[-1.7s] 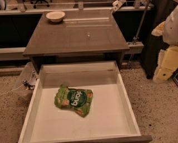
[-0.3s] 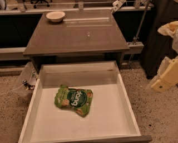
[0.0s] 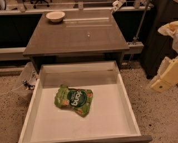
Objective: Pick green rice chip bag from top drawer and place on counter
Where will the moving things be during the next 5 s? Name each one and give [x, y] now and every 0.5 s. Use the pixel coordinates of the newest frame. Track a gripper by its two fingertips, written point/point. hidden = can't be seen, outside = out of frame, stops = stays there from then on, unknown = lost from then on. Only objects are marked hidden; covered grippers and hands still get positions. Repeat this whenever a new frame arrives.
robot gripper with yellow fingers: [148, 90]/[159, 30] [138, 98]/[147, 48] [131, 105]/[138, 58] [127, 108]/[134, 63] [121, 109]/[128, 68] [115, 111]/[121, 74] [111, 113]/[116, 75] [106, 115]/[110, 76] [95, 120]/[97, 78] [95, 119]/[98, 78] [91, 120]/[94, 79]

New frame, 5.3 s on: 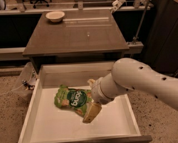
robot gripper with yellow fingers: [85, 122]/[88, 82] [79, 124]/[81, 83] [80, 124]/[83, 83] [73, 122]/[80, 84] [66, 120]/[75, 82] [66, 119]/[74, 82] [65, 116]/[73, 81] [64, 117]/[71, 83] [66, 118]/[72, 85] [67, 119]/[74, 87] [69, 120]/[77, 89]

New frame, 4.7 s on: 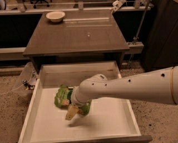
green rice chip bag: [74, 100] [74, 99] [75, 98] [75, 98] [75, 99] [74, 99] [73, 99] [74, 100] [72, 98] [68, 94] [67, 88]
robot gripper with yellow fingers: [68, 119]/[75, 87] [70, 120]/[79, 90] [71, 120]/[80, 91] [71, 118]/[80, 92] [71, 115]/[79, 93] [71, 112]/[78, 94] [72, 107]/[76, 96] [73, 106]/[76, 96] [71, 103]/[75, 93] [69, 99]/[71, 87] [68, 93]/[70, 81]

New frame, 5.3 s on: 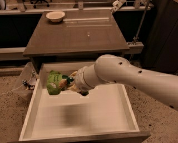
green rice chip bag: [67, 83] [64, 69] [63, 63] [64, 62] [61, 53] [58, 48] [59, 46] [68, 38] [72, 37] [72, 40] [72, 37]
robot gripper with yellow fingers: [68, 89]/[70, 77] [65, 74]/[67, 61] [64, 68]/[67, 54] [64, 67]/[67, 54] [63, 56]/[65, 45] [59, 51]/[61, 40] [60, 48]/[62, 38] [69, 40]/[71, 31] [72, 39]/[74, 31] [72, 42]/[74, 34] [72, 39]/[74, 31]

